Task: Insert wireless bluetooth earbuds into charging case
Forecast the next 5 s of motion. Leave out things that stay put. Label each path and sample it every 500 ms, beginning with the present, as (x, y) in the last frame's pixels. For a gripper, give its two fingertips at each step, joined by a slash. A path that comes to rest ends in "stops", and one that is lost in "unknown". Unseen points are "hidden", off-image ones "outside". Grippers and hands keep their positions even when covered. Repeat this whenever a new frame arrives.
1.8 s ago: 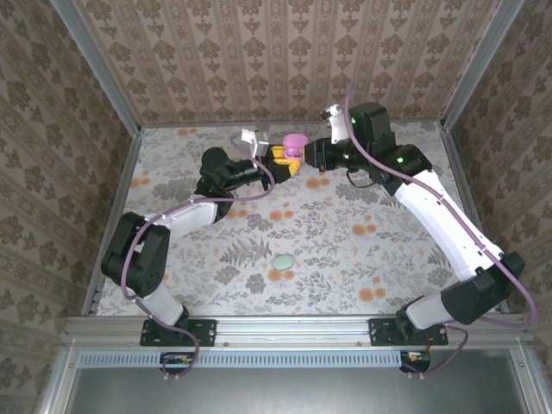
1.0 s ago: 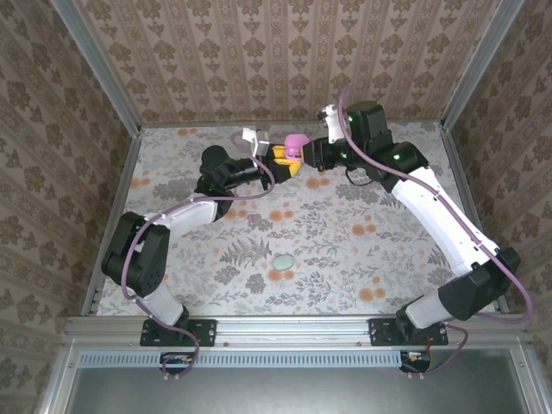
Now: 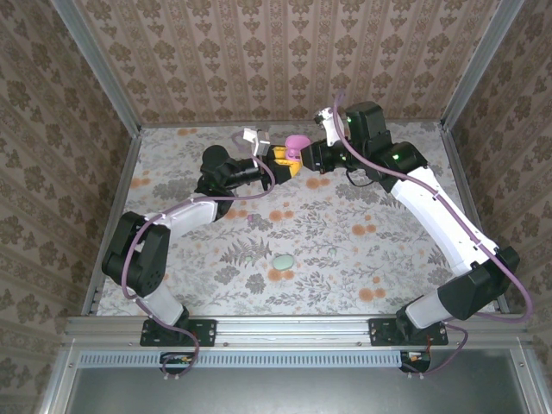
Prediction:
pink charging case: (297, 148) (297, 147) (297, 147) (296, 146) (293, 145) (285, 143) (266, 144) (244, 145) (242, 144) stops
robot's left gripper: (300, 155)/(302, 162) (300, 154)/(302, 162) (299, 153)/(301, 160) (299, 152)/(301, 160) (298, 151)/(300, 159) (289, 149)/(292, 156) (256, 146)/(261, 154) (245, 149)/(252, 157) stops
robot's right gripper: (299, 151)/(306, 148) (300, 151)/(308, 147) (307, 149)/(317, 145) (310, 143)/(320, 140) (302, 147)/(311, 145) (310, 139)/(320, 137) (303, 163)/(312, 166) (251, 197)/(259, 199) (243, 212)/(252, 213) (246, 216)/(255, 216) (246, 215)/(254, 215)

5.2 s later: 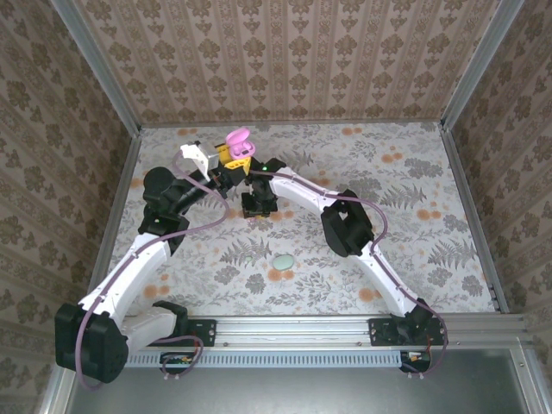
pink charging case: (240, 143) (248, 147) (251, 146) (254, 145) (255, 146) (256, 148) (263, 154) (274, 161) (282, 161) (284, 162) hidden
pink earbud: (251, 219) (292, 223) (299, 220) (305, 216) (305, 214) (305, 212) hidden hidden hidden hidden hidden
robot's left gripper: (241, 147)/(248, 156) (249, 151)/(256, 158) (256, 152)/(263, 159) (254, 150)/(261, 158) (254, 150)/(261, 158) (254, 151)/(261, 158) (261, 158)/(267, 164) (275, 168)/(281, 175) (282, 167)/(288, 175) stops
robot's right gripper: (249, 215)/(255, 215) (287, 219)/(293, 219) (306, 217)/(312, 218) (301, 213)/(307, 214) (299, 213)/(306, 214) (300, 214)/(306, 215) (303, 189)/(310, 190) (305, 171)/(312, 172) (290, 159)/(296, 158) (281, 162)/(288, 160) (278, 164)/(285, 163)

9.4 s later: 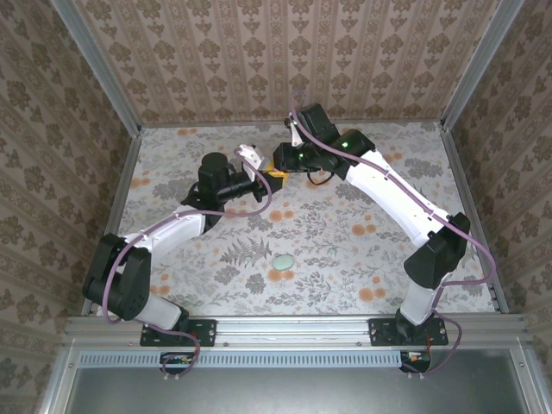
pink charging case: hidden hidden hidden (286, 156) (292, 155) (294, 152) (293, 149) (292, 148) (292, 148) (303, 156) (309, 188)
robot's left gripper: (283, 165)/(289, 172) (284, 164)/(289, 171) (284, 162)/(289, 169) (285, 160)/(290, 168) (294, 159)/(298, 168) (296, 156)/(300, 165) (296, 150)/(301, 158) (296, 144)/(300, 153) (295, 144)/(301, 155) (281, 154)/(292, 169) (266, 154)/(280, 167)
robot's right gripper: (276, 157)/(284, 157) (274, 157)/(283, 157) (275, 157)/(284, 157) (291, 146)/(299, 147) (306, 125)/(316, 130) (296, 141)/(306, 146) (295, 144)/(303, 151) (294, 141)/(297, 149) (296, 142)/(297, 147) (306, 145)/(309, 150) (309, 182)/(313, 187)

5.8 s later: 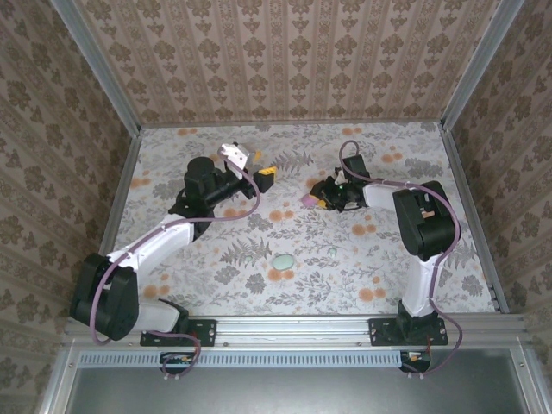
mint green charging case: (283, 262) (283, 262) (283, 262) (283, 262) (283, 262) (283, 262) (282, 261) (285, 242) (290, 210) (294, 185) (298, 171)
robot's left gripper: (262, 154)/(276, 167) (261, 154)/(276, 167) (267, 156)/(281, 169) (263, 162)/(279, 172) (230, 167)/(247, 170) (231, 167)/(247, 170) (228, 166)/(244, 168) (227, 166)/(243, 168) (232, 165)/(247, 168) (269, 148)/(279, 152) (293, 169)/(301, 170)
robot's right gripper: (311, 193)/(316, 198) (314, 197)/(323, 206) (322, 192)/(333, 200) (312, 198)/(326, 197) (292, 251)/(296, 232) (288, 265)/(284, 245) (286, 267)/(281, 248) (284, 265)/(281, 253) (281, 230)/(283, 219) (290, 191)/(295, 180) (294, 177)/(301, 167)

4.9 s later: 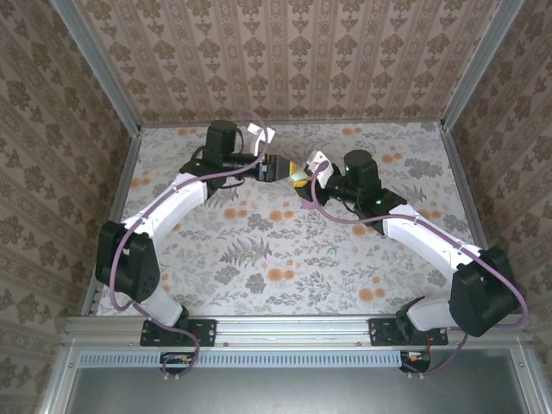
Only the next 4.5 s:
mint green charging case: (298, 172) (298, 170) (293, 161) (286, 147) (287, 144) stops
robot's left gripper: (289, 167)/(297, 168) (294, 169)/(300, 169) (298, 169)/(301, 168) (279, 141)/(281, 139) (285, 143)/(286, 140) stops
robot's right gripper: (293, 179)/(300, 169) (295, 176)/(302, 165) (297, 175)/(305, 163) (306, 168)/(319, 153) (291, 151)/(302, 133) (286, 150)/(294, 133) stops

